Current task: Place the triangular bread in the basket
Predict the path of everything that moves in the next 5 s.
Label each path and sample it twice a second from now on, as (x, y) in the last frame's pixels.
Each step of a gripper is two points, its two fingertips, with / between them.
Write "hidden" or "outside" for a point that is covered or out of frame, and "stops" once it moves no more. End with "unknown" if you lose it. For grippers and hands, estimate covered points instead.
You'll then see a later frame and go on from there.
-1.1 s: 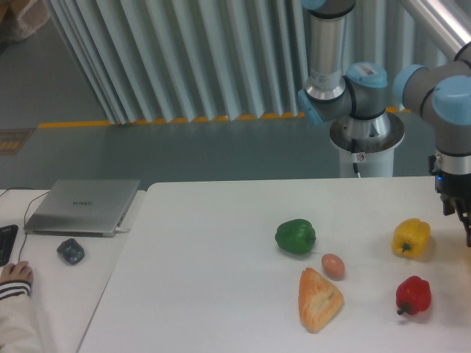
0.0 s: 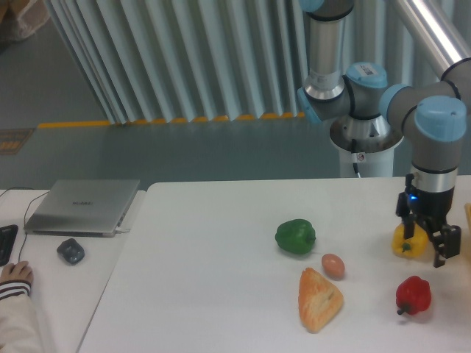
triangular bread: (319, 300) (319, 300) (319, 300) (319, 300) (319, 300) (319, 301) (319, 302) (329, 290) (371, 269) (428, 257) (469, 253)
gripper: (445, 265)/(416, 238) (387, 280)/(348, 261) (354, 289)/(315, 272) (326, 296)/(292, 277) (329, 307)/(296, 285) (334, 308)/(302, 288) (321, 305)/(308, 297) (322, 292)/(316, 289) (369, 266)/(364, 261) (428, 252)/(423, 247) outside

